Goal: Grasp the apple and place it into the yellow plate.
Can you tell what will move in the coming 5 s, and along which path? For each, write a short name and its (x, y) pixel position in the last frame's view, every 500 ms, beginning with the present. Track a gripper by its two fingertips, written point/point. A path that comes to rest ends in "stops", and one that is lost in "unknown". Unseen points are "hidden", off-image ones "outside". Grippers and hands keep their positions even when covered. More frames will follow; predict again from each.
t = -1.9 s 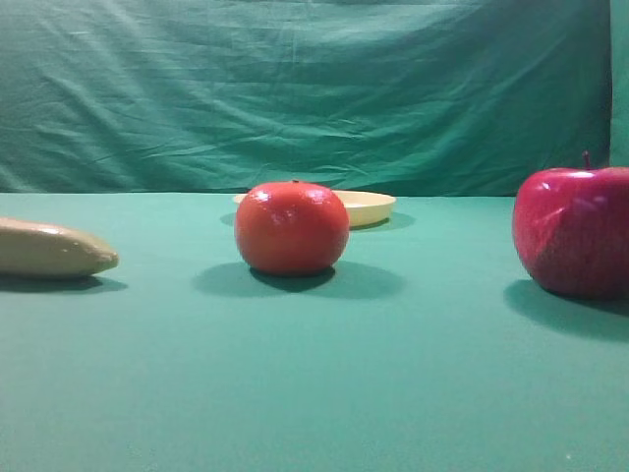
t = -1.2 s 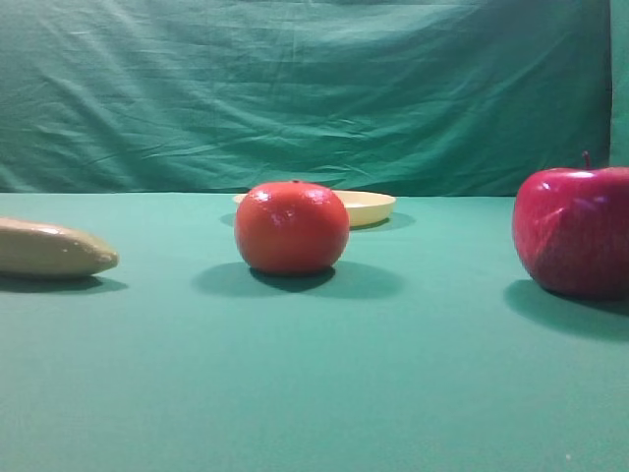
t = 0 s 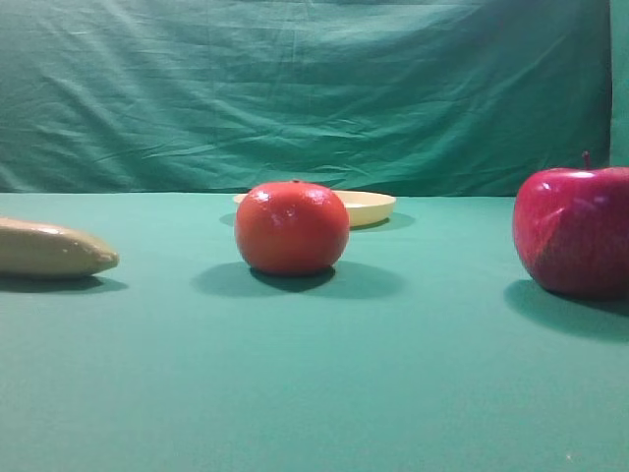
red apple: (584, 233) (584, 233) (584, 233) (584, 233) (584, 233) (584, 233) (584, 233) (587, 232) (536, 151) (435, 47) (352, 101)
black robot gripper: outside outside outside outside outside (552, 91)/(580, 97) (542, 103)/(607, 117) (536, 189)/(627, 190) (485, 155)/(582, 138) (395, 49)/(481, 31) (320, 97)/(388, 86)

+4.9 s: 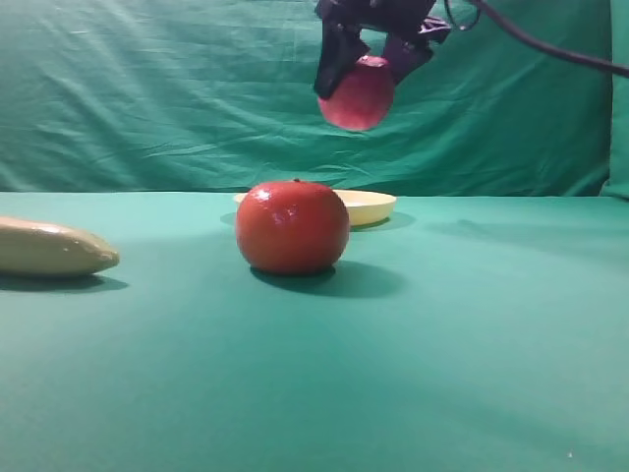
red apple: (356, 92) (340, 128) (325, 163) (321, 178) stops
black robot gripper: (322, 94)/(391, 82) (313, 107)/(377, 98) (304, 119)/(363, 114) outside outside outside outside outside outside outside outside

